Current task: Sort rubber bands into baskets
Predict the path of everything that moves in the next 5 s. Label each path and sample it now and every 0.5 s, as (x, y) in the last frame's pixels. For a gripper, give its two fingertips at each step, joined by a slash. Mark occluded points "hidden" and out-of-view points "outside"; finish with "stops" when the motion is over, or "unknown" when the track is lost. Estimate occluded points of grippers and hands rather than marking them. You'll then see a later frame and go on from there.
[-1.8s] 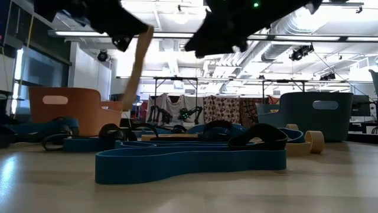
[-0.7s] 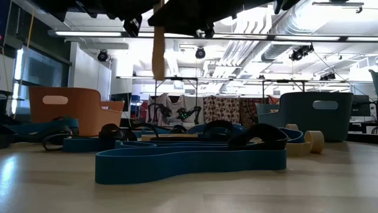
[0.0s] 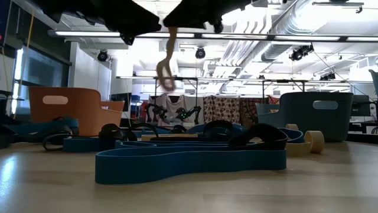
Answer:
tan rubber band: (167, 58) (215, 69) (263, 80) hidden hidden hidden hidden hidden hidden hidden hidden
robot's left gripper: (161, 28)/(159, 22) (158, 31)/(155, 22) (158, 34)/(154, 25) (157, 36)/(153, 28) (156, 38)/(152, 30) (156, 40)/(152, 32) (156, 39)/(152, 30) (156, 39)/(152, 30) (156, 39)/(152, 30) (155, 43)/(151, 36) (155, 44)/(151, 36)
robot's right gripper: (166, 24)/(166, 24) (213, 25)/(213, 25) (260, 54)/(260, 54) (288, 92)/(288, 92) (293, 103)/(295, 101) (288, 98)/(295, 94) (259, 75)/(259, 75) (237, 58)/(237, 58) (234, 60)/(235, 60) (234, 64)/(234, 64) (251, 90)/(256, 95)

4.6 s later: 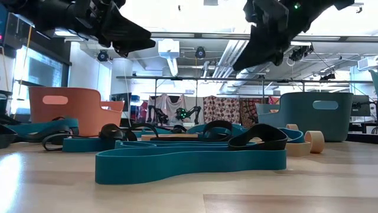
tan rubber band: (306, 139) (306, 139) (306, 139) (306, 139) (307, 139) (304, 139) (304, 139) (304, 139) (297, 131) (283, 101) (284, 70)
robot's right gripper: (234, 70)/(235, 71) (261, 97)/(269, 101) (284, 114)/(295, 116) (286, 133)/(296, 133) (289, 133)/(290, 133) (281, 112)/(281, 112) (290, 133)/(301, 132) (276, 138)/(282, 138) (269, 122)/(269, 122) (252, 73)/(252, 73) (272, 54)/(272, 54)

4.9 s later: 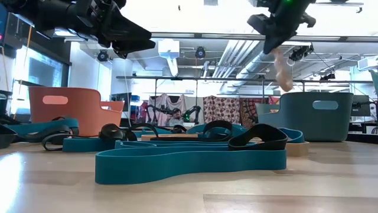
tan rubber band: (282, 70) (292, 72) (295, 92) hidden hidden hidden hidden hidden hidden hidden hidden
robot's left gripper: (155, 44)/(151, 36) (155, 45)/(151, 36) (155, 45)/(152, 37) (154, 47)/(151, 38) (155, 49)/(153, 41) (152, 57)/(150, 50) (143, 58)/(136, 50) (95, 60)/(83, 54) (68, 83)/(67, 83) (64, 102)/(64, 102) (75, 106)/(74, 107)
robot's right gripper: (266, 53)/(266, 53) (286, 59)/(286, 59) (290, 81)/(290, 81) (291, 114)/(291, 114) (280, 100)/(287, 97) (269, 89)/(269, 88) (239, 64)/(239, 64) (238, 52)/(238, 52) (231, 66)/(231, 66) stops

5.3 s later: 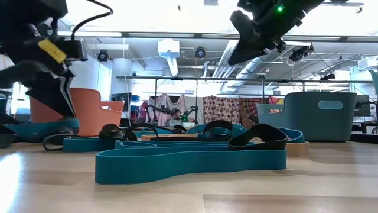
robot's left gripper: (74, 117)/(73, 117) (58, 98)/(58, 98) (63, 103)/(61, 103) (48, 125)/(50, 126) (52, 126)/(55, 127) (51, 128)/(53, 129) (53, 128)/(55, 129) (50, 129)/(52, 130) (52, 130)/(54, 131) (63, 130)/(63, 130) (93, 97)/(93, 97)

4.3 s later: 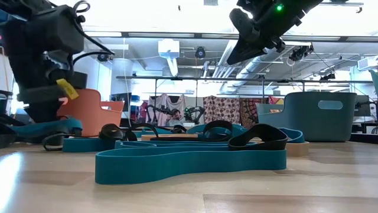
tan rubber band: hidden hidden hidden (145, 77) (154, 69) (150, 67) (147, 61) (156, 60) (166, 57) (197, 53) (244, 69)
robot's left gripper: (54, 137)/(55, 138) (82, 110)/(82, 110) (120, 72)/(120, 72) (147, 52)/(147, 52) (160, 42)/(160, 41) (160, 38)/(160, 38) (161, 38)/(161, 38) (163, 30)/(163, 30) (154, 52)/(153, 49) stops
robot's right gripper: (228, 63)/(228, 63) (228, 63)/(228, 63) (200, 56)/(202, 56) (173, 50)/(182, 56) (163, 36)/(171, 46) (165, 38)/(165, 39) (161, 26)/(163, 31) (156, 10)/(158, 21) (158, 16)/(158, 17) (189, 17)/(189, 17) (231, 44)/(231, 44)

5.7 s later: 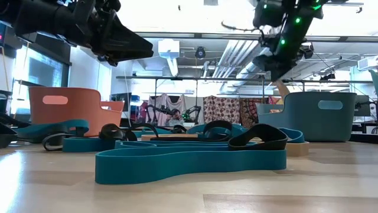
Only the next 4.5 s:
tan rubber band: (283, 95) (280, 106) (278, 115) hidden hidden hidden hidden hidden hidden hidden
robot's left gripper: (153, 53)/(152, 48) (153, 54)/(152, 48) (152, 54)/(152, 49) (152, 54)/(152, 49) (153, 64)/(152, 60) (139, 85)/(134, 83) (140, 94)/(136, 94) (153, 110)/(146, 112) (154, 125)/(145, 130) (155, 143)/(148, 148)
robot's right gripper: (273, 82)/(273, 82) (292, 105)/(292, 105) (294, 113)/(296, 112) (286, 107)/(292, 103) (253, 79)/(254, 79) (232, 65)/(232, 65) (231, 60)/(231, 60) stops

